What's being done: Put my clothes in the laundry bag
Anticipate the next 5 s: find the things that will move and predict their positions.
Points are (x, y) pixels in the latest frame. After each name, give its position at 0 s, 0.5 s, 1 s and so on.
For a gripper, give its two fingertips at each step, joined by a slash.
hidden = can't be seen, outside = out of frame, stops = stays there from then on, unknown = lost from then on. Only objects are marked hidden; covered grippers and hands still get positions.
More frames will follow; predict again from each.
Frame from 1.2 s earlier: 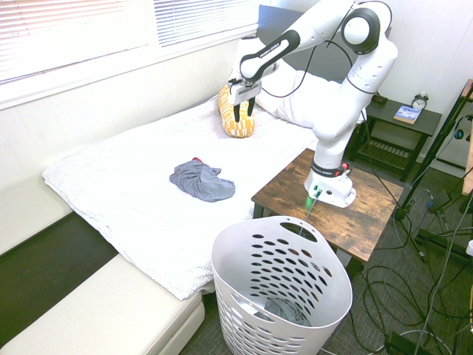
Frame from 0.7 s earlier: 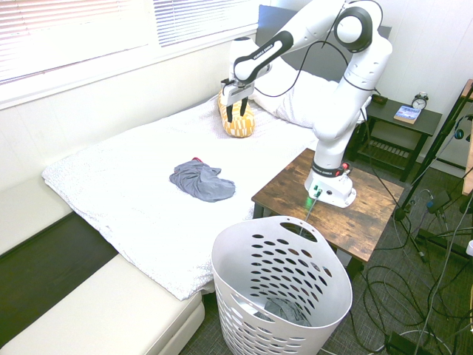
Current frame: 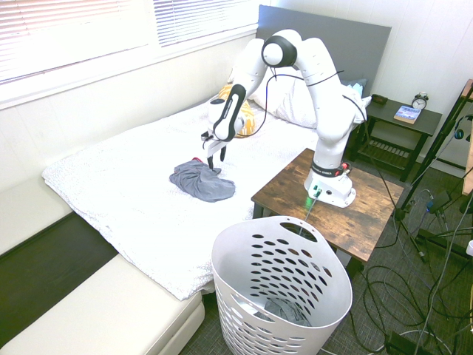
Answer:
gray cloth with red trim: (202, 181) (202, 181) (201, 181) (201, 181) (201, 181) (199, 180) (196, 172) (192, 158) (205, 146) (227, 153) (250, 166)
robot gripper: (211, 169)/(222, 161) (212, 184)/(222, 176) (213, 191)/(222, 184) (215, 193)/(222, 186) (217, 191)/(220, 186) (213, 182)/(216, 177) (202, 162)/(206, 159) (192, 122)/(196, 118) (203, 95)/(206, 92) (227, 101)/(229, 96) (257, 117)/(256, 110)

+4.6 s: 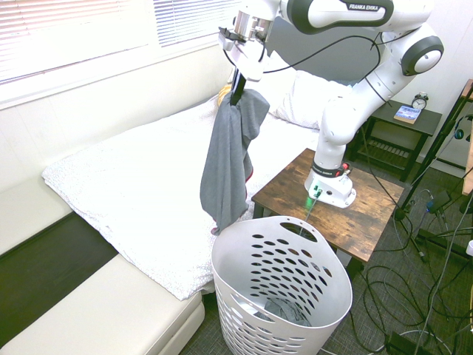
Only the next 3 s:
gray cloth with red trim: (231, 157) (255, 168) (274, 207) (270, 230) (259, 266) (264, 288) (268, 306)
robot gripper: (233, 105)/(234, 100) (263, 120)/(261, 112) (285, 172)/(282, 164) (283, 199)/(279, 192) (286, 206)/(280, 200) (254, 177)/(252, 173) (227, 153)/(228, 149)

